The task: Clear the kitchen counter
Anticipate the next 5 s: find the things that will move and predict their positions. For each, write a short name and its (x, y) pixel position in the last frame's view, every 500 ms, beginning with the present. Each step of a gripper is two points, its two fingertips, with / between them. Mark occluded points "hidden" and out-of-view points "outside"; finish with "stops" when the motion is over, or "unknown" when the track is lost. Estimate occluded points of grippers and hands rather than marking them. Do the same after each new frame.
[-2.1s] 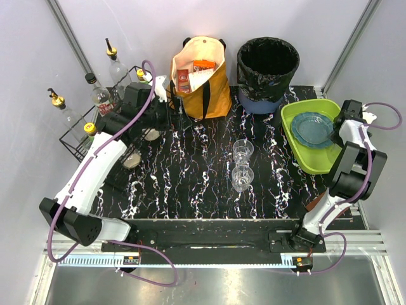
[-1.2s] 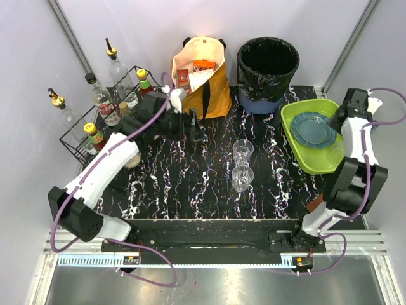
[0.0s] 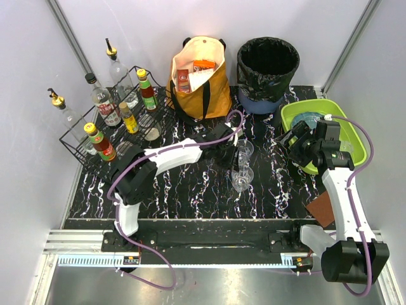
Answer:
clear drinking glass: (242, 177) (242, 153) (247, 121) (256, 112) (257, 110) (257, 114) (271, 119) (302, 130) (323, 145) (329, 151) (331, 153)
robot's left gripper: (234, 170)/(238, 171) (232, 162)/(232, 162) (237, 120)/(237, 120) (246, 113)/(246, 113) (248, 112)/(248, 112) (247, 117)/(248, 114) (205, 125)/(217, 117) (185, 131)/(201, 127) (188, 134)/(203, 129) stops
robot's right gripper: (276, 140)/(289, 154) (269, 140)/(281, 154) (264, 119)/(268, 133) (265, 107)/(262, 120) (263, 108)/(259, 120) (262, 108)/(260, 120) (273, 109)/(280, 122) (307, 124)/(323, 134) (326, 143)/(341, 152) (326, 145)/(340, 153) (327, 148)/(341, 155)

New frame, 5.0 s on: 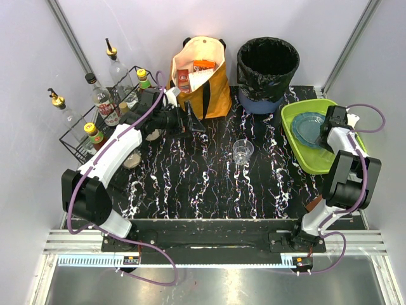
clear drinking glass: (242, 152) (242, 152) (242, 152) (242, 152) (241, 151) (238, 143) (248, 125) (260, 115) (270, 116) (282, 121) (297, 131)
robot's left gripper: (189, 135)/(204, 130) (189, 134)/(204, 129) (198, 134)/(212, 130) (220, 149)/(234, 149) (229, 147)/(235, 147) (229, 145)/(229, 145) (239, 120)/(239, 120) (251, 114)/(251, 114) (256, 117)/(256, 113) (230, 127)/(238, 117) (199, 132)/(213, 129)
robot's right gripper: (327, 148)/(341, 155) (323, 143)/(342, 154) (308, 121)/(324, 134) (274, 135)/(286, 147) (276, 132)/(287, 145) (274, 132)/(286, 147) (268, 122)/(276, 136) (267, 109)/(270, 121) (268, 107)/(268, 116) (278, 107)/(285, 119) (309, 128)/(322, 140)

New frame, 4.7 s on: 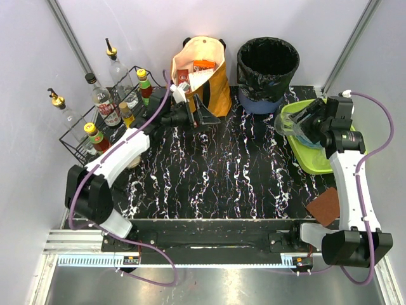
clear drinking glass: (288, 124) (304, 137) (314, 149) (314, 153) stops
robot's left gripper: (208, 129)/(220, 122) (195, 134)/(210, 132) (191, 137)/(207, 136) (190, 137)/(207, 136) (190, 137)/(206, 136) (190, 137)/(206, 137) (189, 137)/(206, 137) (189, 138)/(206, 137) (186, 138)/(204, 138) (165, 148)/(183, 150) (129, 167)/(150, 171)
robot's right gripper: (293, 117)/(303, 129) (316, 132)/(328, 144) (315, 144)/(327, 155) (312, 149)/(324, 159) (312, 152)/(324, 162) (310, 153)/(327, 165) (322, 142)/(330, 148) (314, 157)/(315, 157) (316, 140)/(327, 148) (315, 134)/(335, 150) (329, 133)/(352, 151)

